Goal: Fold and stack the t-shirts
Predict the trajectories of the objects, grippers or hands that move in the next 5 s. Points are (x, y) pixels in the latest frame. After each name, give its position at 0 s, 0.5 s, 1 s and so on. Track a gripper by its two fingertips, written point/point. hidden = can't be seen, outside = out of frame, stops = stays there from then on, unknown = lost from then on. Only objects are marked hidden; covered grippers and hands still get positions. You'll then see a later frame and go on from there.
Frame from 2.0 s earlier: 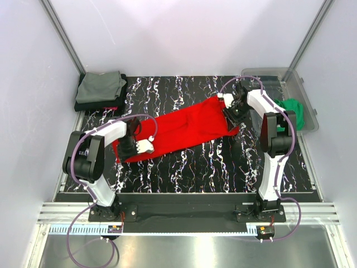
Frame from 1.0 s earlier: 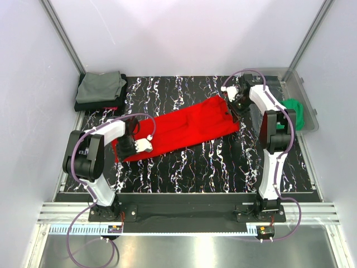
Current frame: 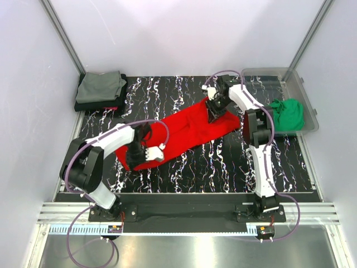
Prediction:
red t-shirt: (177, 133) (176, 132) (179, 131) (181, 132) (185, 136) (185, 137) (185, 137) (186, 138) (187, 136) (189, 134) (190, 133)
left gripper: (129, 169)/(133, 170) (150, 169)/(154, 170) (164, 170)/(168, 172) (170, 176)/(174, 178) (185, 183)/(189, 184) (179, 169)/(184, 171) (178, 169)/(182, 171) (179, 174)/(183, 175) (184, 170)/(188, 171) (190, 163)/(194, 164) (175, 155)/(181, 154)
right gripper: (210, 122)/(215, 119) (200, 111)/(205, 108) (200, 107)/(204, 104) (205, 108)/(210, 105) (203, 104)/(208, 102) (204, 105)/(209, 102) (206, 104)/(212, 102) (206, 105)/(211, 102) (204, 103)/(210, 100) (202, 101)/(208, 98) (206, 116)/(214, 115)

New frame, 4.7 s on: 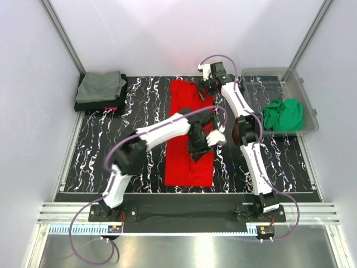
red t-shirt: (190, 133) (190, 133) (190, 133) (190, 133) (190, 133) (191, 132) (191, 120) (191, 114) stops
left gripper: (192, 160)/(197, 161) (160, 150)/(167, 148) (156, 163)/(164, 159) (160, 178)/(169, 174) (162, 179)/(168, 176) (165, 176)/(168, 174) (169, 148)/(171, 146) (169, 128)/(172, 126) (170, 122)/(174, 120) (167, 127)/(174, 125) (163, 143)/(171, 139)
right gripper: (201, 100)/(207, 97) (210, 130)/(219, 130) (212, 156)/(222, 160) (211, 178)/(220, 183) (208, 179)/(215, 183) (209, 177)/(212, 178) (211, 147)/(214, 149) (210, 127)/(214, 128) (208, 121)/(214, 122) (209, 124)/(216, 126) (211, 137)/(218, 141)

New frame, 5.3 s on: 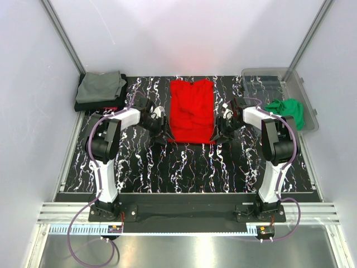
red t-shirt: (192, 112) (192, 112) (192, 110) (195, 113) (196, 118) (196, 112) (195, 109) (196, 109) (198, 110) (179, 107) (144, 94)
left gripper: (166, 144)/(174, 139) (168, 143)/(175, 141) (170, 141)/(173, 139) (172, 133)/(175, 131) (171, 137)/(174, 135) (175, 103)/(179, 101) (164, 99)/(170, 96) (165, 112)/(173, 106) (178, 110)/(186, 107) (163, 104)/(166, 102) (131, 89)/(135, 88)
right gripper: (210, 140)/(218, 143) (210, 141)/(215, 143) (211, 139)/(214, 140) (216, 134)/(219, 136) (219, 139)/(222, 140) (216, 106)/(222, 108) (212, 101)/(220, 103) (206, 112)/(215, 113) (207, 116)/(215, 116) (215, 108)/(223, 108) (217, 116)/(226, 115)

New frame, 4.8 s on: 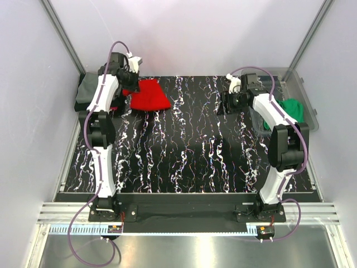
red t-shirt: (147, 95) (136, 90) (124, 82) (114, 76) (116, 76) (115, 76) (111, 78) (106, 80) (103, 82) (100, 83) (98, 85)
left gripper: (134, 92)/(138, 91) (124, 84)/(128, 82) (113, 75)/(116, 73) (104, 68)/(108, 66) (107, 69)/(111, 68) (110, 70)/(114, 69) (103, 71)/(107, 70) (96, 72)/(101, 70) (91, 74)/(95, 72) (80, 76)/(87, 78) (95, 74)/(105, 80)
right gripper: (217, 114)/(226, 113) (217, 119)/(225, 117) (216, 122)/(225, 121) (216, 123)/(225, 122) (215, 121)/(224, 120) (215, 121)/(224, 120) (215, 122)/(224, 121) (215, 123)/(224, 122) (215, 122)/(224, 121) (213, 122)/(223, 121) (211, 121)/(221, 119)

